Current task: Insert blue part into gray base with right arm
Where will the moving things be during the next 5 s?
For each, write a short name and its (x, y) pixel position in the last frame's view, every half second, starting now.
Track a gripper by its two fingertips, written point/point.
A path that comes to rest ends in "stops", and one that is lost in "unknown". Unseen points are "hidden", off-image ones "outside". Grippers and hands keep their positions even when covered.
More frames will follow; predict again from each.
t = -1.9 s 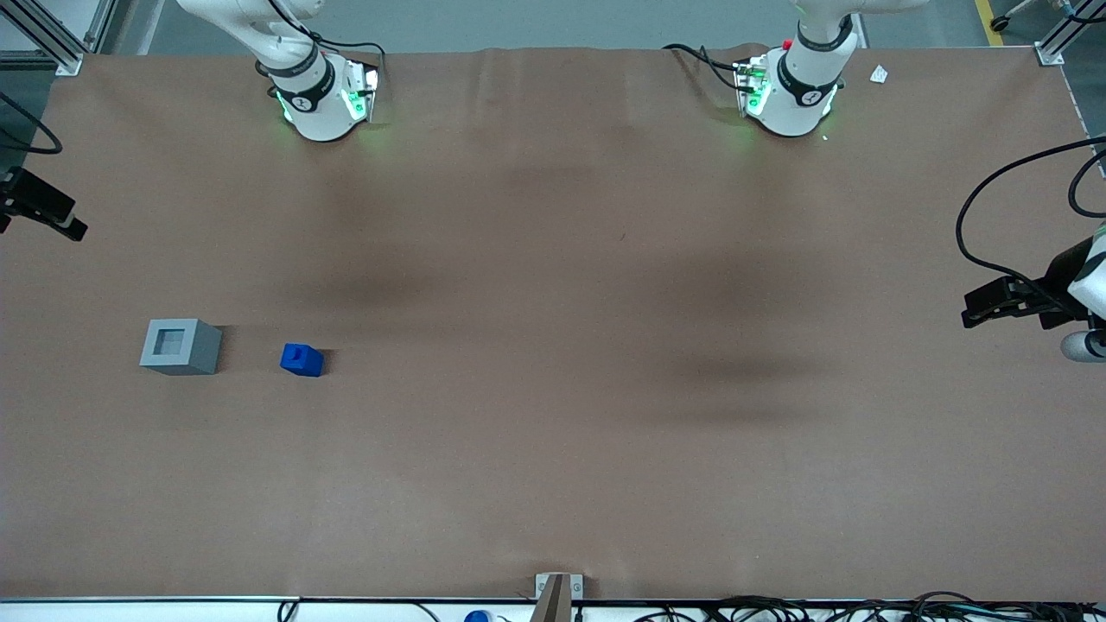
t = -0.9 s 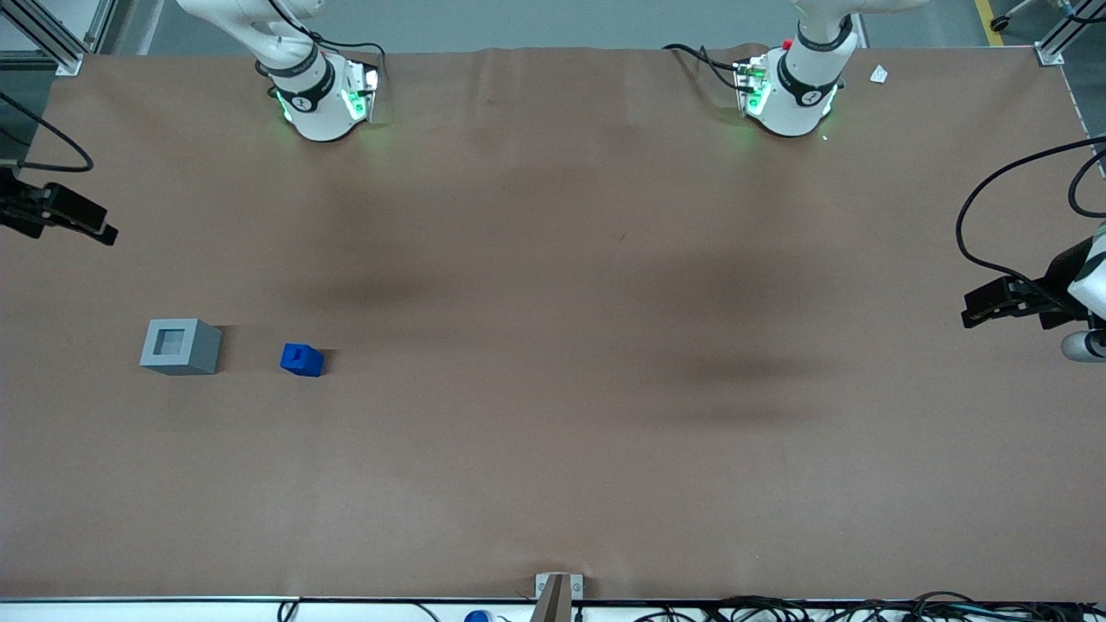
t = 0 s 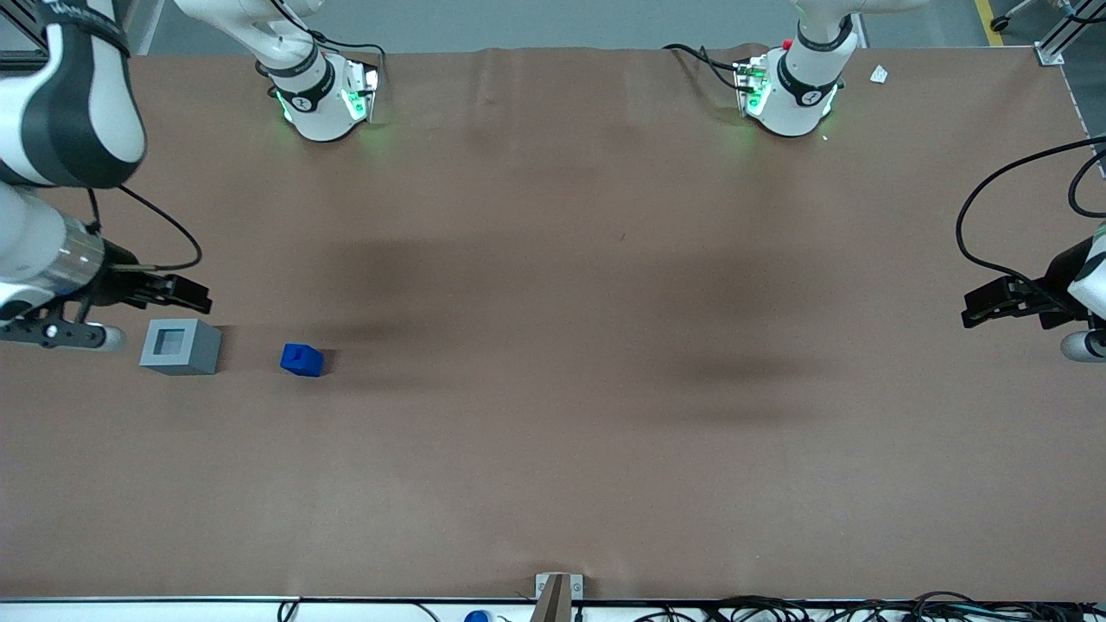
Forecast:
blue part: (301, 359) (301, 359) (301, 359) (301, 359) (301, 359) (301, 360) (303, 361) (303, 361) (272, 354) (222, 343) (178, 334)
gripper: (151, 304)/(208, 308) (207, 337)/(259, 342) (242, 357)/(289, 362) (263, 358)/(309, 362) (272, 355)/(317, 359) (276, 358)/(318, 361) (284, 359)/(313, 361) (287, 359)/(311, 361) (265, 355)/(290, 357) (204, 341)/(230, 344) (155, 334)/(182, 335)

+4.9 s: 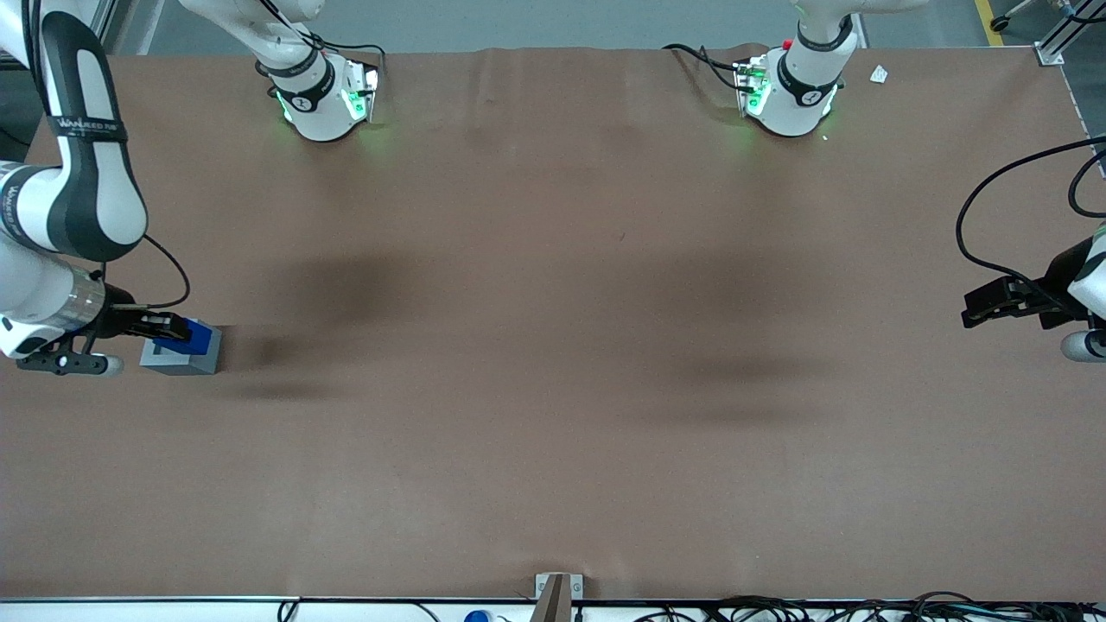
blue part: (183, 335) (161, 329) (147, 332) (151, 333) stops
gripper: (163, 335)/(190, 336) (138, 328)/(165, 329) (127, 332)/(153, 332) (134, 334)/(159, 333) stops

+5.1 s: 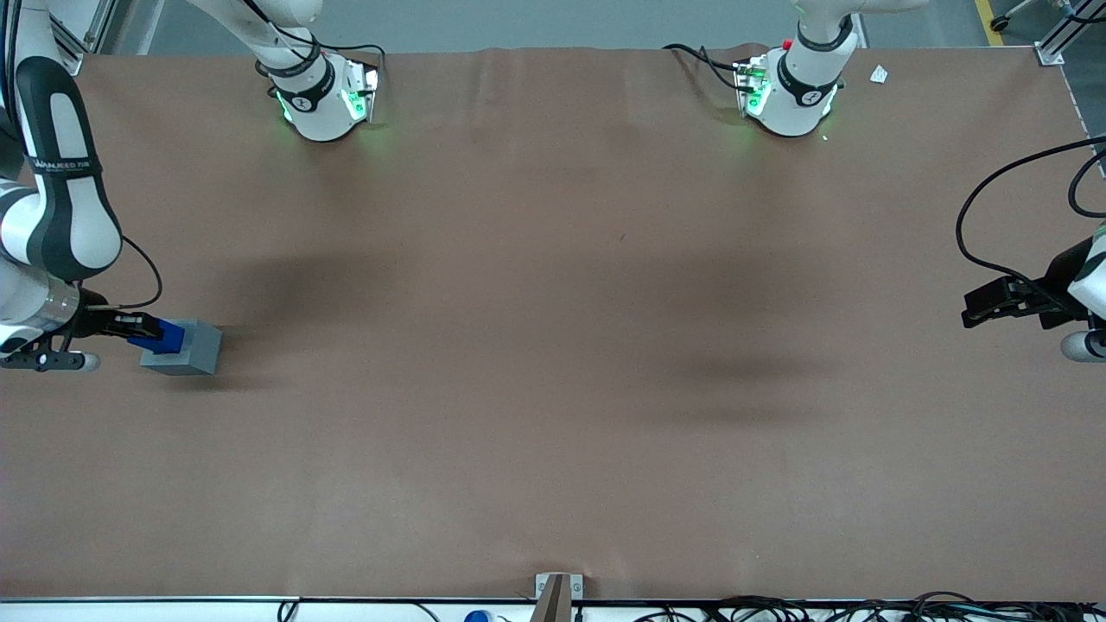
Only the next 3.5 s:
gripper: (136, 335)/(161, 335) (138, 338)/(163, 338) (138, 338)/(164, 339) (125, 342)/(165, 342) (105, 338)/(156, 337) (101, 321)/(156, 318) (112, 295)/(171, 294) (63, 263)/(130, 263)

